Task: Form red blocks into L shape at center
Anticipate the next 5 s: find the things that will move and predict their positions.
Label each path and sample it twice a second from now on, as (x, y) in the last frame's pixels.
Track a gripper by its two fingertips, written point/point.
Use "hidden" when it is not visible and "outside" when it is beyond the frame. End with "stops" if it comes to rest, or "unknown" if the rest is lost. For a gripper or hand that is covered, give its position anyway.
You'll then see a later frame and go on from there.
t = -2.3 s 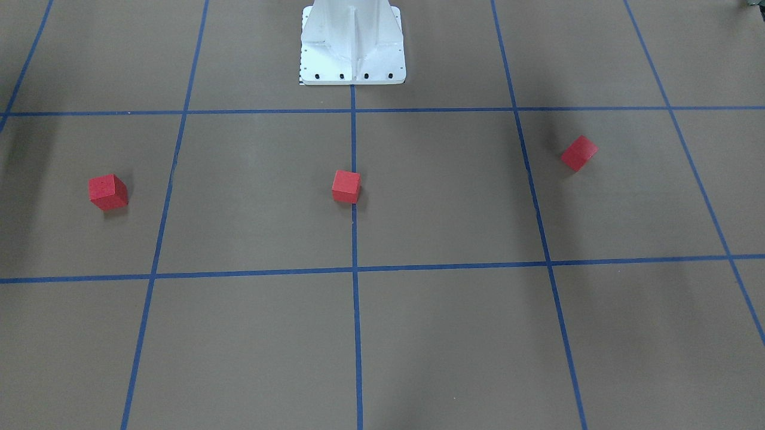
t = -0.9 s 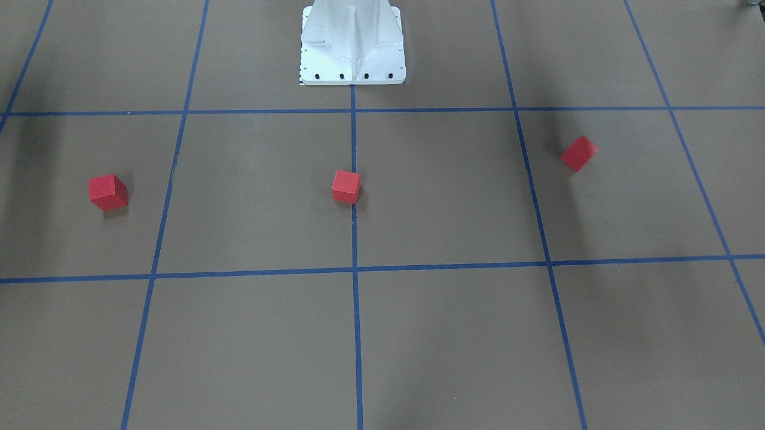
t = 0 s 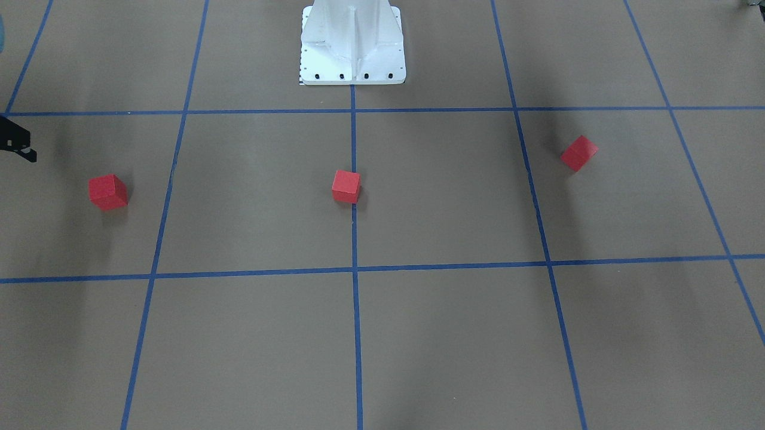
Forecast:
red cube block: (108, 192) (108, 192) (108, 192) (108, 192) (108, 192) (110, 191) (129, 186) (147, 181) (193, 166) (256, 147) (296, 139)
robot's right gripper: (34, 159)/outside (101, 162)/(57, 175) (119, 170)/(73, 183) (122, 181)/(78, 193) (128, 183)/(86, 195) (128, 187)/(92, 197) (126, 189)/(102, 197) (144, 183)/(119, 190) (215, 161)/(190, 165) (282, 141)/(258, 145) (323, 122)/(298, 127)

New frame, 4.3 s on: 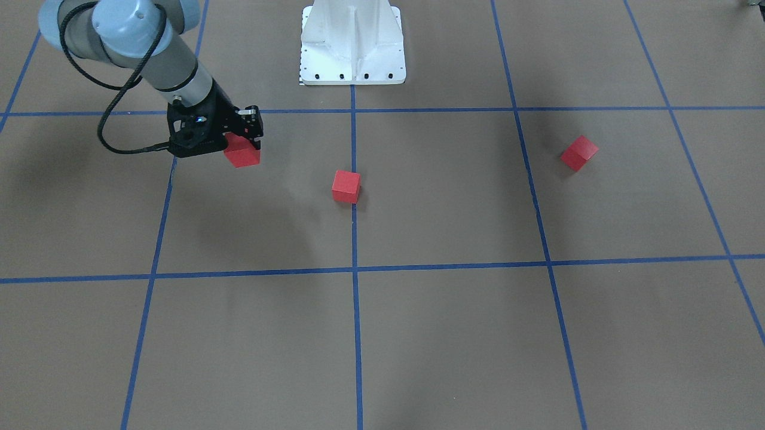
red cube block: (241, 149) (281, 142) (320, 135) (347, 134) (347, 145) (348, 156) (347, 164) stops
robot's right gripper: (260, 148)/(236, 152) (309, 129)/(285, 134) (344, 119)/(320, 124) (362, 132)/(338, 135) (364, 145)/(341, 146) (365, 159)/(342, 161) (361, 167)/(338, 168) (358, 169)/(336, 170) stops

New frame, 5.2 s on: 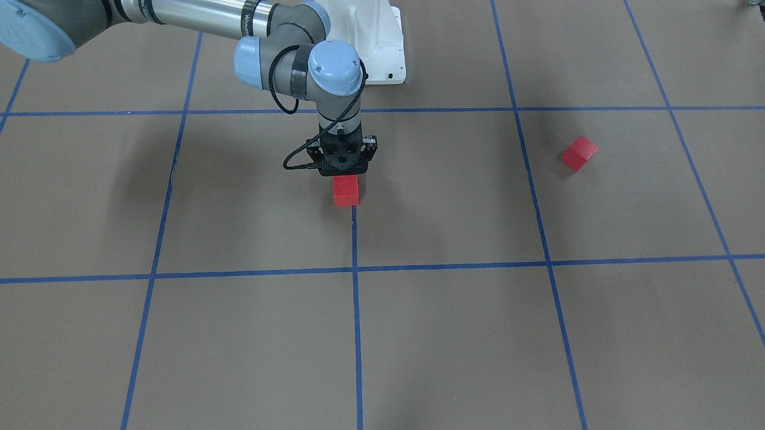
robot's left gripper: outside outside outside outside outside outside outside outside (761, 149)/(724, 150) (660, 144)/(634, 159) (621, 128)/(600, 149)
robot's right gripper: (356, 170)/(333, 172) (355, 171)/(333, 172) (356, 171)/(333, 172) (355, 171)/(333, 173) (355, 171)/(333, 173) (356, 171)/(331, 172) (362, 168)/(326, 171) (366, 163)/(326, 167) (332, 156)/(289, 159) (257, 172)/(210, 174) (182, 192)/(132, 193)

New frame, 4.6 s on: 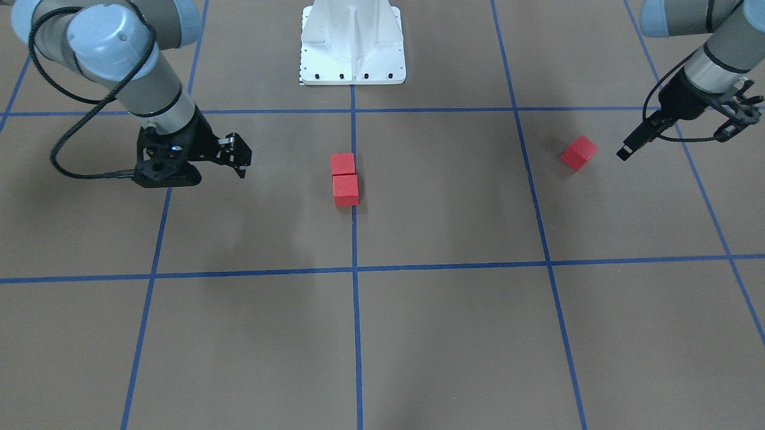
red cube block: (580, 153) (580, 153) (580, 153) (580, 153) (580, 153) (580, 153) (547, 157) (494, 164) (440, 171) (413, 176) (399, 181)
robot's left gripper: (648, 141)/(623, 158) (621, 126)/(600, 147) (609, 132)/(588, 153) (598, 141)/(576, 162) (591, 143)/(568, 164) (590, 145)/(568, 165) (582, 149)/(567, 162) (525, 157)/(508, 165) (447, 169)/(424, 172) (419, 181)/(395, 174) (394, 190)/(376, 174)
robot's right gripper: (244, 175)/(197, 177) (174, 195)/(124, 195) (161, 201)/(111, 201) (159, 201)/(109, 202) (159, 201)/(109, 202) (159, 201)/(109, 202) (157, 202)/(106, 202) (146, 204)/(95, 204) (140, 204)/(90, 203) (137, 205)/(86, 203) (131, 206)/(81, 203)

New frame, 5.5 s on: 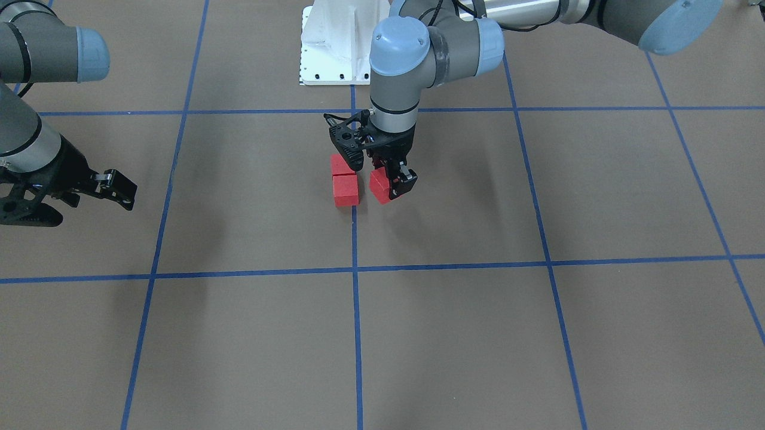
red cube block: (385, 185) (393, 187) (411, 184) (415, 172) (393, 174) (389, 180) (387, 187) (384, 191) (379, 192) (375, 192) (373, 190)
robot's left gripper: (393, 199)/(380, 181) (396, 200)/(382, 184) (424, 192)/(401, 183) (427, 172)/(402, 174) (398, 171)/(381, 185) (394, 184)/(388, 203) (391, 188)/(390, 208) (381, 184)/(380, 204) (374, 187)/(374, 207) stops

